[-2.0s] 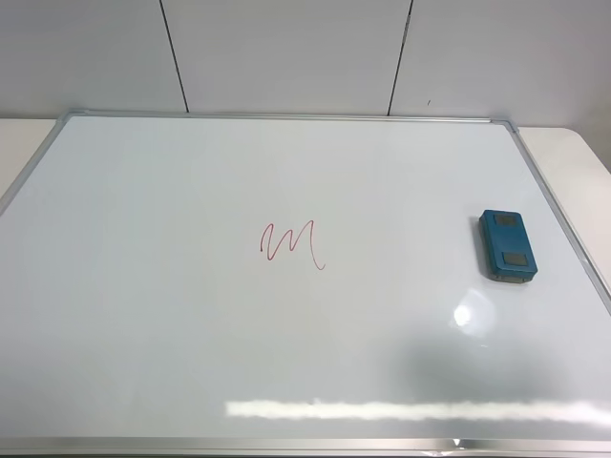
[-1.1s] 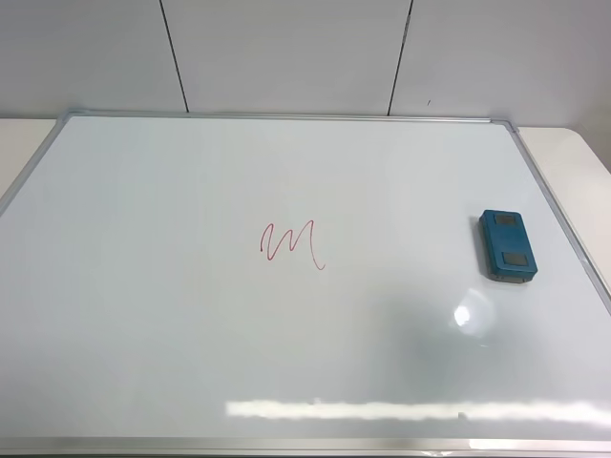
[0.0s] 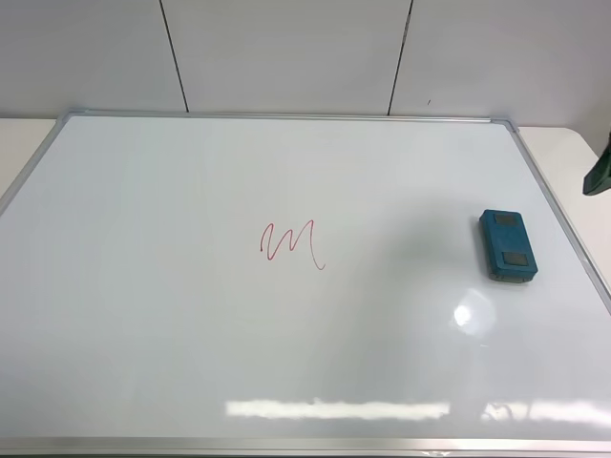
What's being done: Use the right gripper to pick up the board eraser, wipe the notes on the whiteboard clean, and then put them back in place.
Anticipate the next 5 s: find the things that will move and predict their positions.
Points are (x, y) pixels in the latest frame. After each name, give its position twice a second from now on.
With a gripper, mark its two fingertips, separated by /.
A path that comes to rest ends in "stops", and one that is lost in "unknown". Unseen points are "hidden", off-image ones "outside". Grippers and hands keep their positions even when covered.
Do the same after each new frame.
blue board eraser: (508, 246) (508, 246) (508, 246) (508, 246) (505, 240) (501, 231) (497, 222) (457, 201) (393, 179) (329, 196) (322, 223)
black robot gripper: (586, 193)/(609, 206) (541, 209)/(609, 220) (494, 221)/(569, 231) (469, 235)/(546, 244) (467, 238)/(536, 244) (469, 234)/(529, 236) (471, 230)/(521, 228) (435, 212)/(480, 204) (374, 193)/(415, 177) (314, 213)/(349, 192) (310, 240)/(342, 217)

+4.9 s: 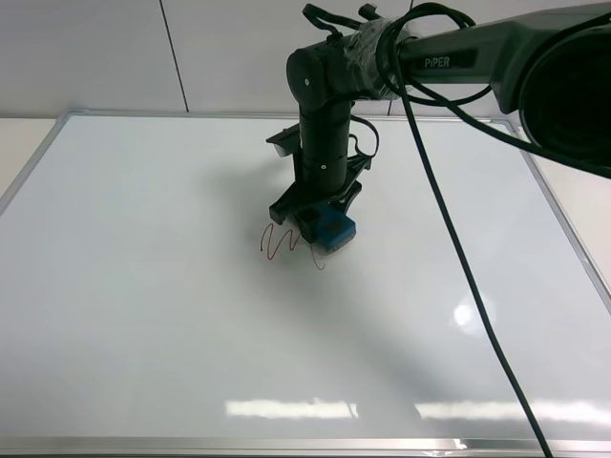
blue board eraser: (322, 222) (312, 227) (279, 245) (260, 258) (276, 239) (281, 215) (238, 239) (219, 259) (253, 250) (290, 254) (278, 266)
black robot gripper: (309, 239)/(342, 217) (300, 245)/(332, 222) (267, 264)/(299, 239) (247, 278)/(280, 251) (263, 257)/(296, 232) (268, 232)/(301, 209) (226, 258)/(258, 231) (205, 281)/(237, 252) (239, 269)/(272, 243) (277, 273)/(310, 247) (265, 286)/(298, 259)

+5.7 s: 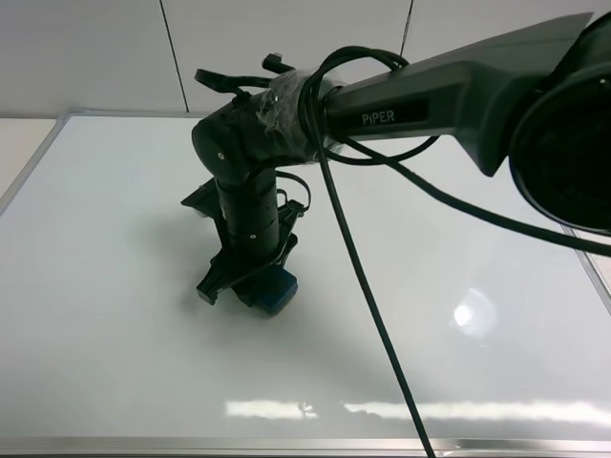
blue board eraser: (261, 282) (295, 237) (331, 214) (392, 216) (476, 253) (487, 285) stops
black robot gripper: (248, 304)/(281, 276) (281, 254)/(315, 231) (314, 229)/(352, 209) (368, 227)/(415, 216) (450, 261)/(502, 259) (462, 296)/(516, 296) (461, 296)/(515, 297) (478, 264)/(546, 274) (498, 227)/(584, 246) (513, 200)/(609, 226) outside

